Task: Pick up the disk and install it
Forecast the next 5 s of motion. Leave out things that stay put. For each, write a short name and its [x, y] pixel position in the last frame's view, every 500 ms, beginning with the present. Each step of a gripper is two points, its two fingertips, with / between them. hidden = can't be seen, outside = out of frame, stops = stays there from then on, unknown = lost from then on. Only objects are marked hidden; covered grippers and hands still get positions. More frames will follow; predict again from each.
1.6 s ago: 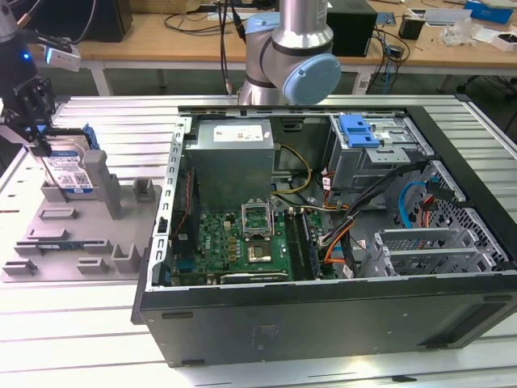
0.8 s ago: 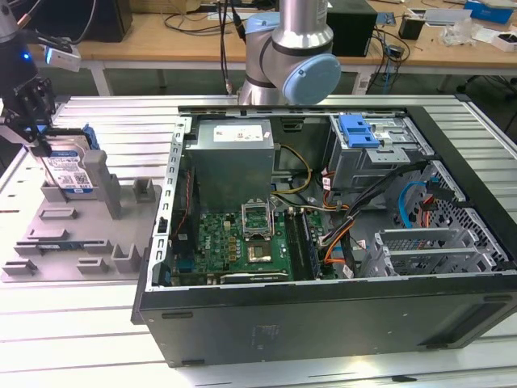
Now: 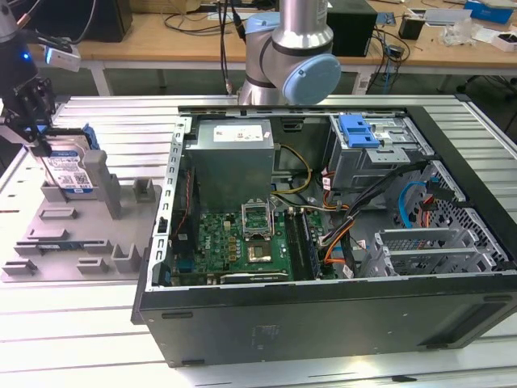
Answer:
hard disk in blue caddy: [69, 165] [66, 160] [64, 156] [62, 153] [59, 149] [57, 144] [55, 139] [52, 134] [49, 129] [46, 122] [42, 115]
gripper: [46, 146]/[39, 156] [44, 142]/[36, 152] [41, 137]/[33, 147] [39, 133]/[31, 143] [36, 128]/[28, 138] [33, 123]/[25, 133] [31, 118]/[22, 128] [27, 112]/[18, 122] [23, 105]/[14, 114] [20, 98]/[10, 107] [15, 90]/[5, 99]

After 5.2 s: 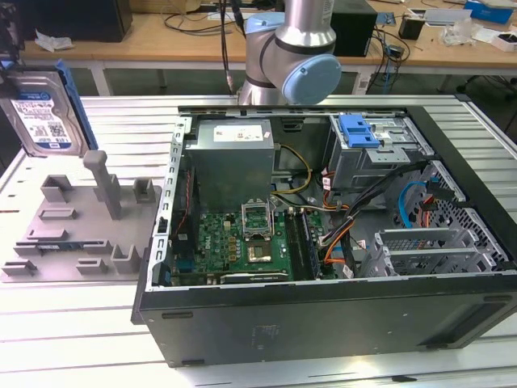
hard disk in blue caddy: [40, 112] [36, 104] [33, 97] [29, 91] [27, 86] [25, 81] [23, 76] [22, 74] [22, 74] [29, 73] [37, 72]
gripper: [14, 87]/[3, 96] [9, 79]/outside [4, 69]/outside outside outside outside outside outside outside outside [7, 42]/outside

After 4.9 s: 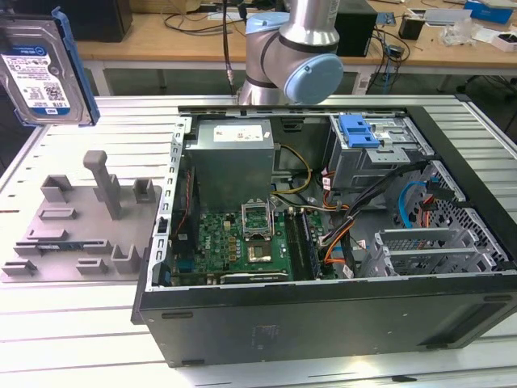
hard disk in blue caddy: [36, 73] [40, 70] [44, 67] [48, 68] [51, 70] [59, 74] [69, 79] [85, 84] [101, 88] [121, 93] [141, 99]
gripper: [5, 43]/outside [10, 39]/outside [15, 36]/[3, 44] [17, 36]/[5, 44] [18, 38]/[6, 46] [25, 42]/[13, 51] [36, 46]/[23, 56] [48, 50]/[36, 60] [67, 55]/[56, 66] [86, 60]/[76, 71] [107, 64]/[98, 76]

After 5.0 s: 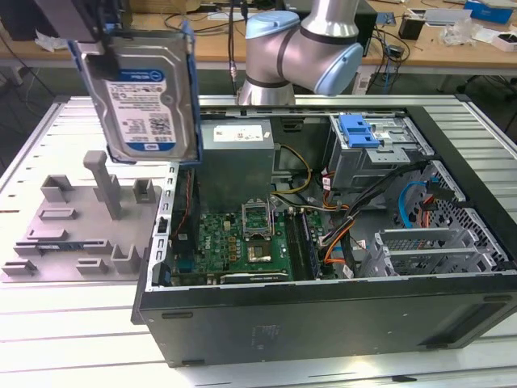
hard disk in blue caddy: [141, 99] [162, 103] [184, 108] [209, 113] [237, 118] [266, 123] [292, 128] [313, 132] [329, 134] stops
gripper: [107, 64]/[98, 76] [130, 68]/[122, 81] [153, 73]/[147, 86] [180, 78]/[176, 92] [205, 82]/[201, 97] [231, 87]/[229, 102] [258, 92]/[259, 107] [283, 96]/[285, 111] [293, 97]/[296, 113] stops

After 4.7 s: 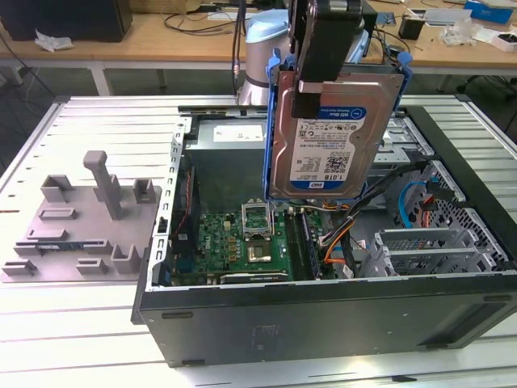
hard disk in blue caddy: [330, 134] [334, 135] [339, 135] [344, 136] [348, 137] [358, 138] [368, 140] [378, 141] [389, 143] [391, 144] [394, 145]
gripper: [294, 97]/[296, 113] [294, 97]/[297, 113] [294, 97]/[297, 113] [302, 97]/[306, 113] [316, 98]/[320, 114] [331, 101]/[336, 118] [341, 103]/[348, 119] [350, 103]/[357, 120] [355, 104]/[363, 121] [359, 105]/[369, 122] [360, 107]/[370, 124]

